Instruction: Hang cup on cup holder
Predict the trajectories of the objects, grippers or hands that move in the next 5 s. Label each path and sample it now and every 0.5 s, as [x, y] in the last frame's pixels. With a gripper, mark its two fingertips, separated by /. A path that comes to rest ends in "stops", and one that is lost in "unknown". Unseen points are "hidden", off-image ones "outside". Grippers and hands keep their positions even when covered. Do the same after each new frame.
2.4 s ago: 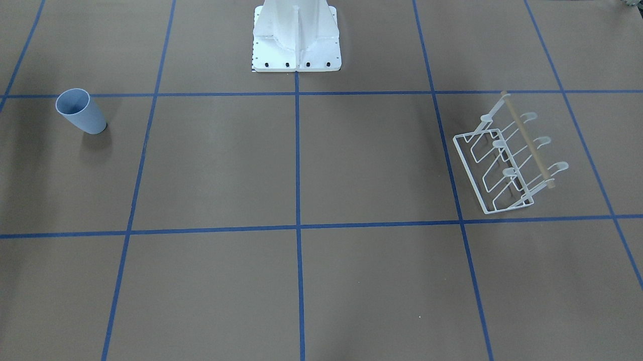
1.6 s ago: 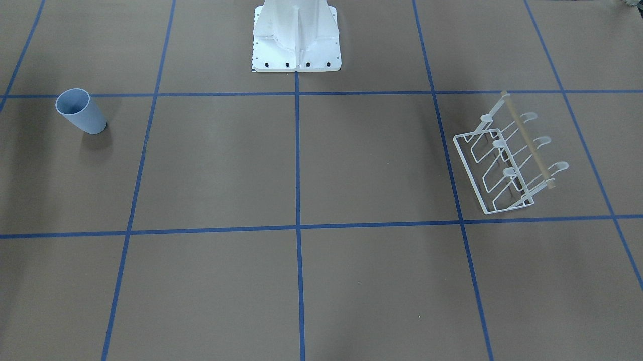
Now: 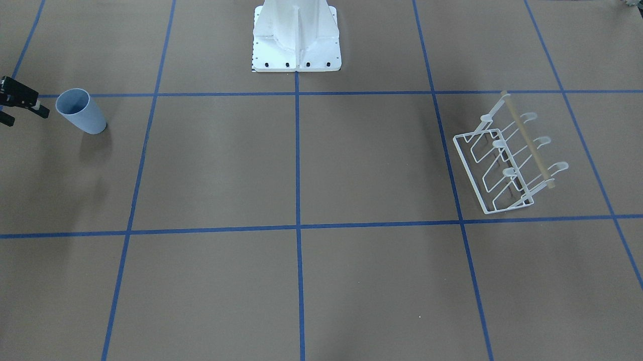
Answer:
light blue cup: [81, 111] [81, 111] [81, 111] [81, 111] [81, 111] [83, 114] [100, 119] [142, 130] [186, 126] [230, 98] [275, 69]
robot's left gripper: outside outside outside outside outside outside outside/[622, 137] [603, 152]/[576, 147] [562, 154]/[539, 151] [505, 144]/[485, 140] [439, 117]/[424, 107]
robot's right gripper: [53, 107]/[22, 115] [66, 99]/[33, 107] [70, 103]/[36, 111] [73, 104]/[46, 110] [66, 108]/[64, 108] [57, 102]/[55, 102] [78, 123]/[77, 123] [116, 132]/[114, 132] [176, 129]/[175, 129] [245, 101]/[244, 102] [281, 69]/[280, 70]

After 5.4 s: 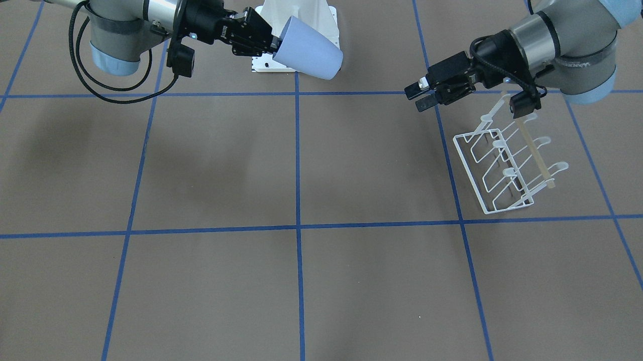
light blue cup: [307, 48] [313, 33] [318, 17] [324, 8] [331, 5] [339, 2] [344, 2] [349, 2] [352, 2] [353, 1] [357, 10]
robot's left gripper: [408, 103]/[400, 90] [392, 81]/[392, 66] [391, 63]/[395, 47] [385, 44]/[390, 24] [374, 28]/[377, 7] [371, 11]/outside [368, 9]/outside [366, 5]/outside [366, 3]/outside outside outside
robot's right gripper: [292, 47]/[292, 48] [297, 28]/[297, 29] [298, 13]/[298, 14] [307, 5]/[307, 7] outside outside outside outside outside outside/[333, 4] outside/[318, 12]

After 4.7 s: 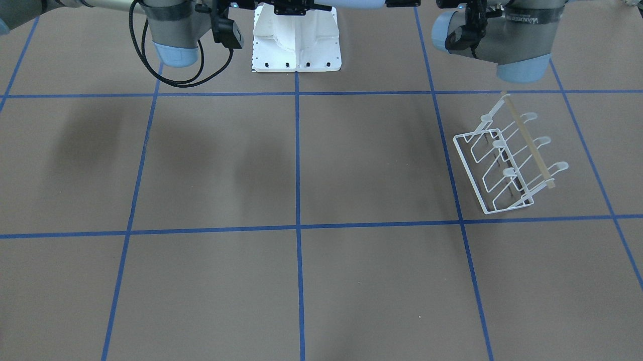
light blue cup: [354, 1] [358, 13] [381, 41] [442, 97] [489, 129] [537, 161] [548, 168] [539, 160] [530, 153] [525, 156] [523, 165]
robot's left gripper: outside [365, 4]/outside [381, 51]/[379, 31] [458, 101]/[451, 90] [538, 144]/[525, 138] [569, 164]/[550, 159] [575, 157]/[547, 157] [565, 129]/[532, 134] [548, 134]/[515, 139] [547, 146]/[514, 152] [546, 155]/[513, 161]
robot's right gripper: outside/[331, 6] outside/[312, 16] [290, 14]/[289, 43] [261, 48]/[257, 75] [246, 72]/[238, 98] [212, 111]/[193, 135] [171, 157]/[138, 174] [121, 178]/[80, 191] [83, 175]/[39, 189] [79, 177]/[35, 189] [77, 180]/[33, 192]

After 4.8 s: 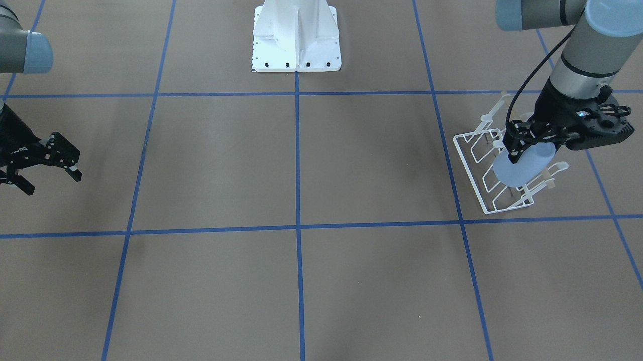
light blue cup: [523, 163] [521, 167] [520, 170] [517, 172] [511, 175] [501, 181] stops
robot's left gripper: [546, 153]/[513, 158] [546, 161]/[513, 165] [545, 164]/[512, 169] [538, 163]/[505, 167] [536, 165]/[504, 169] [535, 161]/[498, 165] [577, 146]/[534, 151] outside/[598, 132] outside/[615, 133] outside/[626, 132] outside/[625, 131]
robot's right gripper: [78, 179]/[35, 191] [76, 182]/[32, 194] [76, 183]/[32, 195] [76, 184]/[32, 196] [76, 185]/[32, 197] [75, 185]/[32, 196] [42, 193]/outside outside outside outside outside

